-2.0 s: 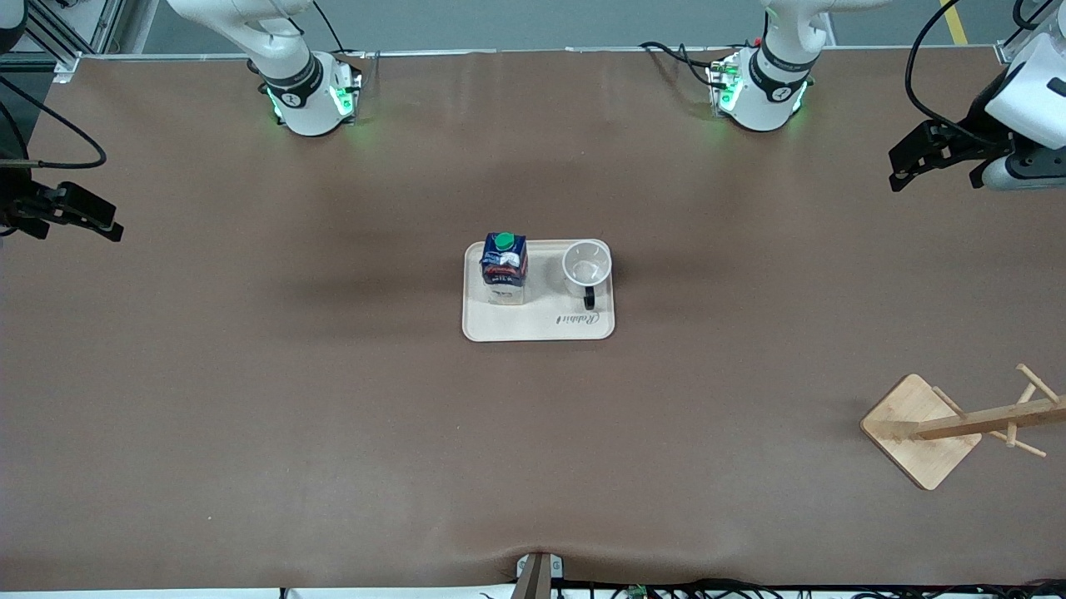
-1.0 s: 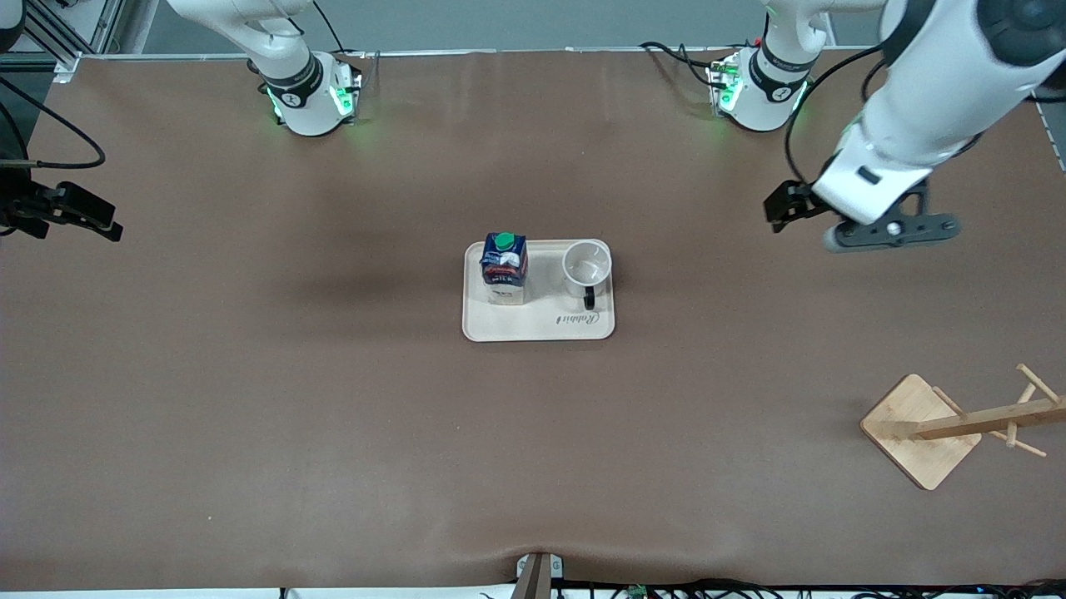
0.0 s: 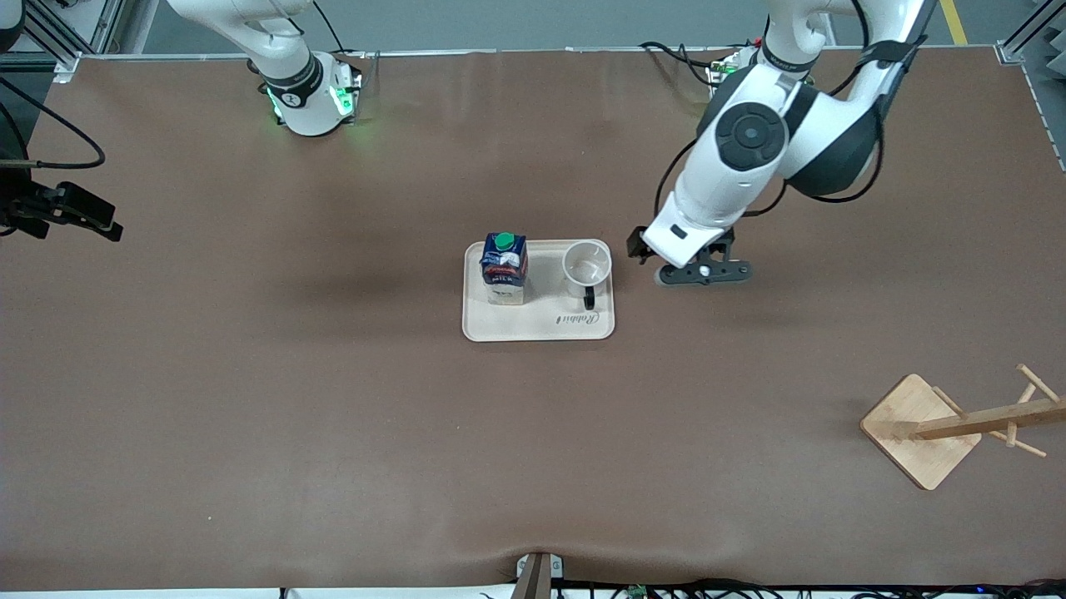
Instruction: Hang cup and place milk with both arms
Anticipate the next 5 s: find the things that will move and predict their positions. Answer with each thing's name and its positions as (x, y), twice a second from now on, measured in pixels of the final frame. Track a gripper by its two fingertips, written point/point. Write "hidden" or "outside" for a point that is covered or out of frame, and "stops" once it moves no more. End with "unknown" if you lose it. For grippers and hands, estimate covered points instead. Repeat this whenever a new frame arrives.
white smiley mug with black handle: (586, 268) (586, 268) (586, 268) (586, 268) (591, 286) (678, 291) (764, 297) (860, 299) (918, 299) (960, 318) (982, 325)
robot's left gripper: (644, 257)/(696, 255) (609, 254)/(658, 254) (595, 267)/(632, 265) (600, 272)/(611, 271) (605, 287)/(607, 287) (656, 298)/(659, 297) (769, 301)/(772, 300) (891, 301)/(895, 301) (954, 306)/(957, 307) (995, 330)/(998, 332) (1017, 342)/(1020, 343)
robot's right gripper: (49, 232)/(117, 235) (49, 232)/(117, 235) (49, 232)/(117, 235) (49, 233)/(117, 236) (48, 237)/(117, 239) (47, 251)/(115, 254) (57, 266)/(119, 271) (101, 259)/(155, 261) (282, 249)/(335, 258) (423, 239)/(472, 256) (476, 242)/(521, 261)

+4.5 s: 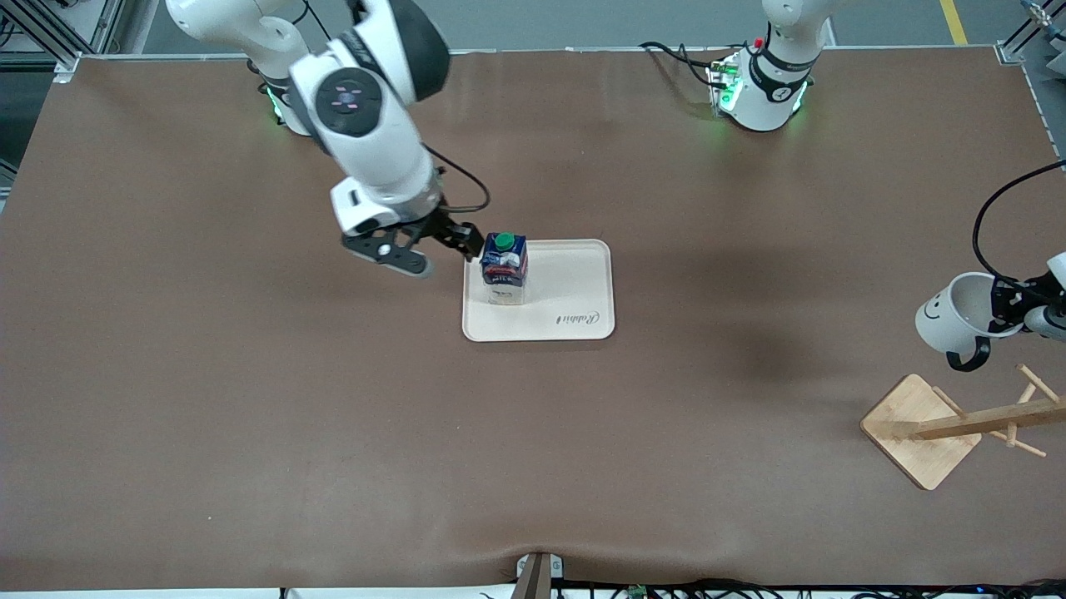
white smiley mug with black handle: (959, 318) (981, 325) (1003, 332) (1020, 342) (1026, 355) (1013, 370) (999, 385) stops
blue and white milk carton: (505, 268) (505, 268) (504, 268) (482, 273) (406, 276) (309, 277) (213, 278) (198, 280) (207, 278) (216, 272) (219, 267)
robot's left gripper: (994, 330)/(997, 331) (1016, 341)/(1020, 343) (1042, 349)/(1046, 350) (1059, 358)/(1063, 359) (1064, 371)/outside (1043, 365)/outside (1049, 344)/outside (1055, 304)/outside (1016, 265)/outside (1001, 238)/outside (965, 196)/(1042, 191)
robot's right gripper: (420, 239)/(468, 256) (475, 242)/(520, 261) (478, 243)/(521, 261) (484, 253)/(511, 265) (368, 250)/(393, 265) (207, 263)/(236, 276) (139, 265)/(167, 273) (156, 269)/(181, 275) (171, 267)/(195, 273) (161, 261)/(205, 271) (109, 262)/(163, 271)

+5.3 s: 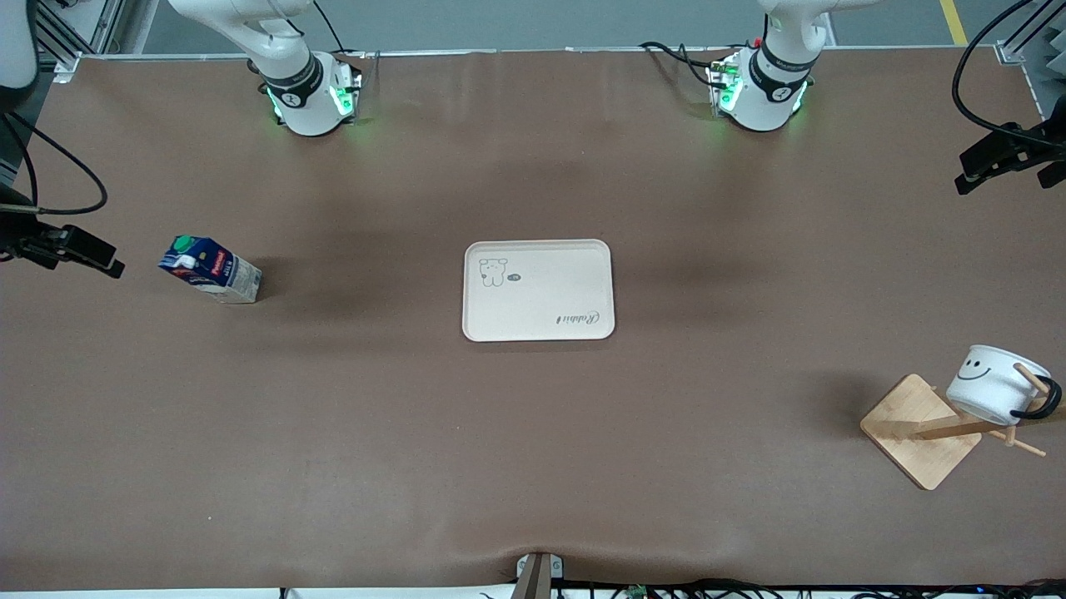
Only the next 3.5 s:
robot's left gripper: (962, 188)/(1038, 182) (943, 188)/(1019, 183) (915, 184)/(989, 178) (908, 187)/(981, 181) stops
robot's right gripper: (59, 263)/(119, 272) (59, 241)/(117, 246) (15, 219)/(82, 221) (10, 214)/(79, 215) (11, 212)/(80, 213) outside/(70, 213) stops

